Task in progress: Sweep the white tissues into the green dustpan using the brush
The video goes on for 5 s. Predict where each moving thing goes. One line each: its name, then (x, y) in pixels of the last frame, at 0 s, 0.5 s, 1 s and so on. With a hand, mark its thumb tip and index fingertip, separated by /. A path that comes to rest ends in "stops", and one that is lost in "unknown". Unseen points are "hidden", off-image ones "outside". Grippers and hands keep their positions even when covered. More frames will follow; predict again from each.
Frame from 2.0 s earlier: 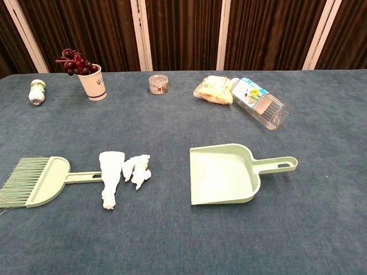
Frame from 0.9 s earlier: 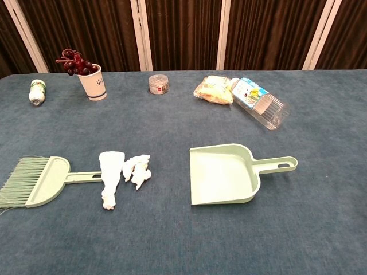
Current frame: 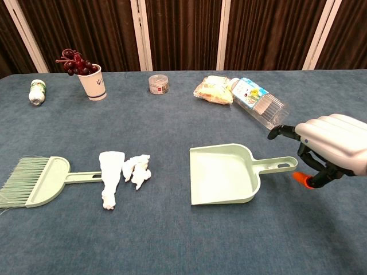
green dustpan: (231, 173) (231, 173) (231, 173) (228, 163) (231, 152) (237, 152) (237, 153) (240, 153) stops
green hand brush: (41, 182) (41, 182) (41, 182) (41, 182) (41, 182) (41, 182) (41, 182) (41, 182) (41, 182) (42, 182) (51, 177)
left robot hand: outside outside outside outside outside (34, 158)/(56, 128) (58, 173)/(75, 151) (73, 179)/(86, 158) (74, 183)/(84, 164) (72, 186)/(79, 170) (79, 181)/(83, 167)
right robot hand: (294, 175)/(270, 137) (285, 174)/(269, 150) (283, 175)/(272, 158) (280, 164)/(272, 148) (284, 150)/(276, 135) (289, 147)/(281, 132) (289, 148)/(280, 133) (292, 144)/(282, 130) stops

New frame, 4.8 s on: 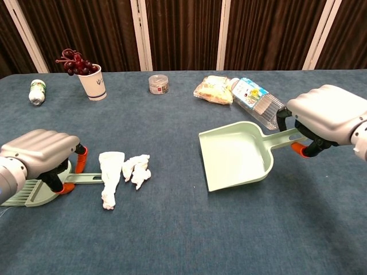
green dustpan: (241, 154) (239, 153) (237, 152) (236, 152) (237, 156) (237, 164) (239, 164) (242, 162) stops
green hand brush: (44, 182) (62, 171) (80, 165) (97, 167) (116, 166) (131, 165) (163, 164) (197, 140) (206, 123) (205, 109) (172, 115)
long white tissue: (111, 176) (113, 177) (114, 177) (116, 178) (118, 180) (126, 181) (150, 178) (183, 163) (185, 161) (164, 172) (150, 179)
crumpled white tissue: (137, 170) (137, 170) (137, 170) (138, 170) (140, 171) (140, 171) (173, 169) hidden (182, 163) stops
left robot hand: (73, 187)/(78, 172) (88, 173)/(92, 158) (102, 163)/(105, 147) (118, 161)/(120, 144) (135, 158)/(137, 142) (150, 157)/(150, 140) (184, 156)/(183, 139) (218, 133)/(215, 114) (224, 114)/(219, 95) (221, 99)/(217, 79) (186, 108)/(185, 88)
right robot hand: (293, 146)/(283, 131) (291, 143)/(281, 129) (290, 141)/(280, 127) (289, 140)/(279, 126) (289, 142)/(279, 128) (289, 154)/(279, 139) (290, 154)/(280, 140) (292, 149)/(282, 136) stops

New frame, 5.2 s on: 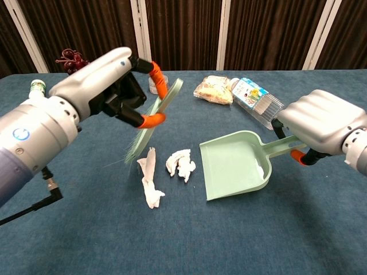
green hand brush: (150, 124) (147, 144) (170, 156) (216, 148) (237, 135) (241, 122) (240, 102) (234, 82) (218, 73) (194, 77) (116, 99)
long white tissue: (150, 179) (151, 180) (157, 182) (202, 175) (220, 169) (220, 166) (210, 170) (203, 172) stops
crumpled white tissue: (181, 164) (181, 164) (183, 164) (226, 165) (243, 164) (243, 161) (237, 167) (235, 168) (240, 167) (240, 169) (240, 170)
left robot hand: (163, 117)/(164, 97) (159, 136)/(159, 117) (185, 152)/(185, 135) (231, 145)/(231, 126) (253, 132)/(251, 113) (257, 116)/(254, 96) (255, 95)/(252, 75) (249, 74)/(245, 52) (229, 66)/(227, 43) (198, 73)/(202, 51) (116, 92)/(120, 85)
right robot hand: (292, 152)/(283, 139) (289, 155)/(279, 140) (291, 156)/(282, 142) (290, 153)/(280, 138) (288, 150)/(278, 136) (289, 149)/(279, 135) (289, 153)/(277, 138) (291, 153)/(259, 115) (300, 146)/(265, 108) (308, 139)/(274, 100) (309, 135)/(273, 95)

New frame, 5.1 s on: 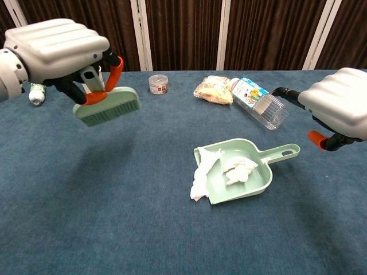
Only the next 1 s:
green hand brush: (105, 102) (88, 160) (89, 172)
left robot hand: (105, 95)/(108, 89) (60, 110)/(102, 56) (39, 92)/(70, 16)
right robot hand: (309, 134)/(273, 94) (308, 134)/(272, 93) (320, 127)/(284, 83)

